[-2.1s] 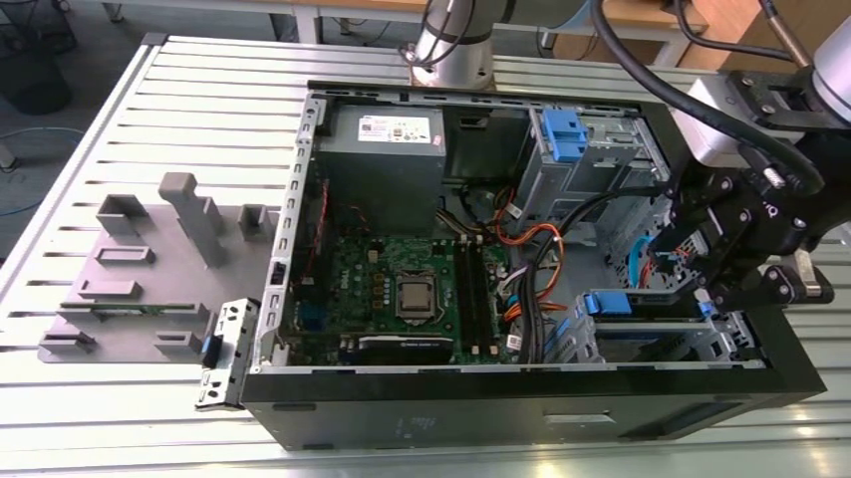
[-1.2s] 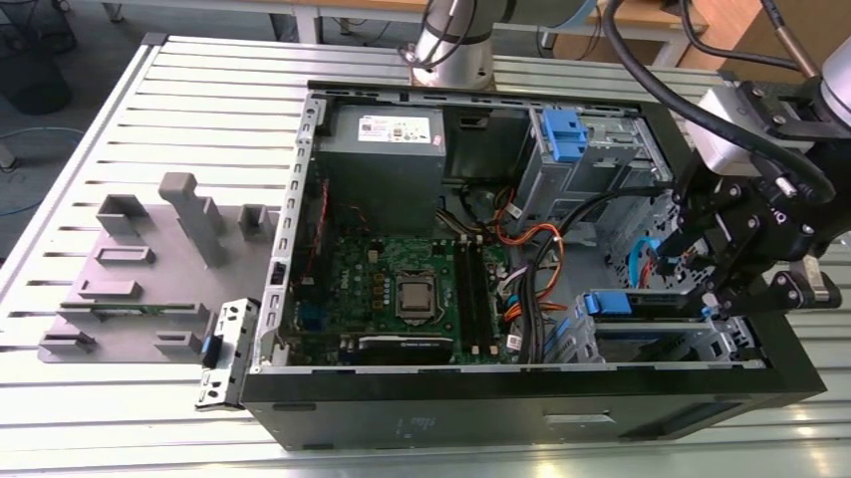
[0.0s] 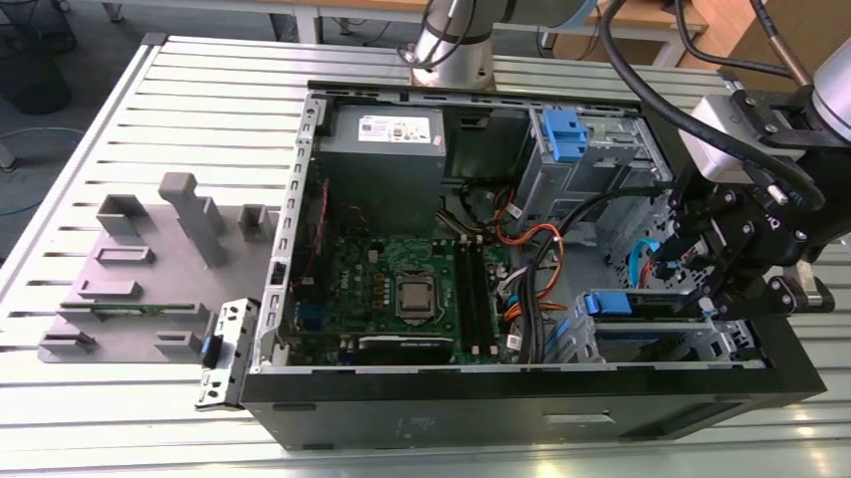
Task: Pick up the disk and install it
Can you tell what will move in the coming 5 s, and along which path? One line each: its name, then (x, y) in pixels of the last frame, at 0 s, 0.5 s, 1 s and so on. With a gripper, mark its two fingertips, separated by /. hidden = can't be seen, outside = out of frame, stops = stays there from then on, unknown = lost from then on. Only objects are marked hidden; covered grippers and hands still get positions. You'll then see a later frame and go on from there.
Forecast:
black robot gripper: (656, 260)/(678, 305) (658, 268)/(673, 300) (660, 277)/(668, 294) (662, 281)/(666, 291) (662, 281)/(666, 291) (661, 282)/(665, 291) (658, 283)/(662, 292) stops

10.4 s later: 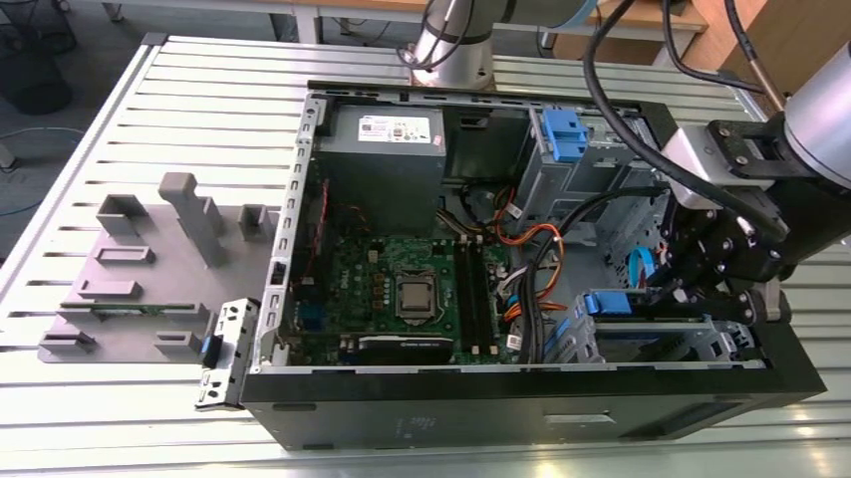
black robot gripper: (649, 284)/(656, 301) (656, 278)/(663, 295) (663, 272)/(670, 289) (666, 270)/(673, 287) (668, 268)/(675, 287) (673, 268)/(679, 287) (674, 268)/(681, 287) (674, 268)/(681, 287) (674, 267)/(680, 286) (672, 264)/(679, 282) (668, 258)/(675, 276)

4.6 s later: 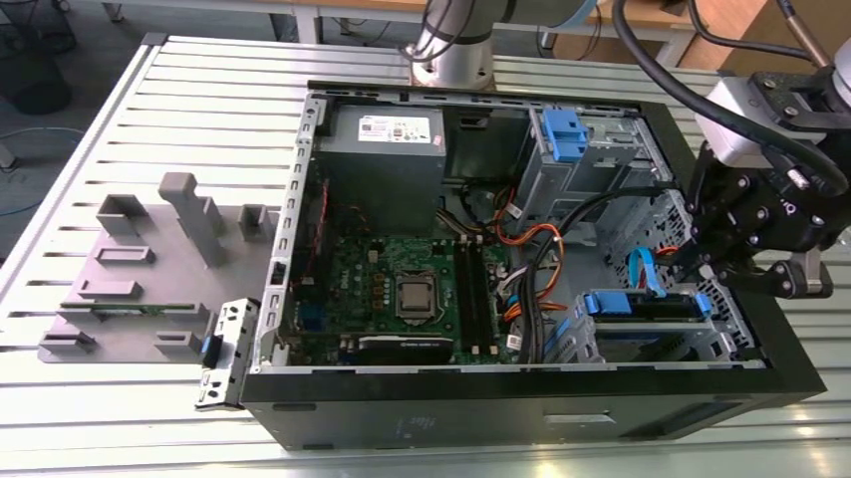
black robot gripper: (672, 263)/(678, 281) (667, 256)/(674, 274) (665, 251)/(672, 269) (666, 249)/(673, 266) (667, 246)/(674, 263) (667, 244)/(675, 265) (666, 240)/(678, 271) (669, 240)/(681, 272) (672, 241)/(684, 272) (678, 241)/(690, 272) (682, 242)/(694, 272)

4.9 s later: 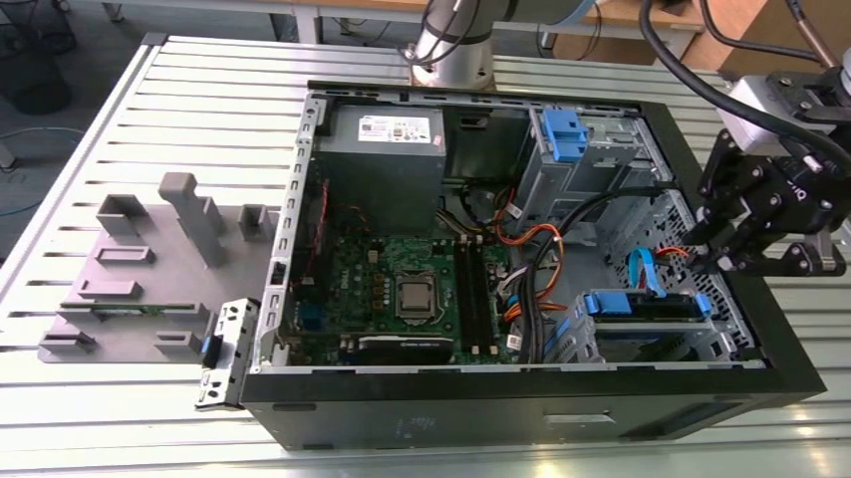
black robot gripper: (682, 242)/(694, 272) (684, 245)/(694, 271) (685, 248)/(693, 270) (687, 251)/(693, 269) (686, 256)/(691, 267) (686, 258)/(690, 267) (684, 257)/(688, 267) (679, 256)/(683, 266) (678, 261)/(682, 270) (679, 267)/(683, 276) (679, 273)/(683, 282)

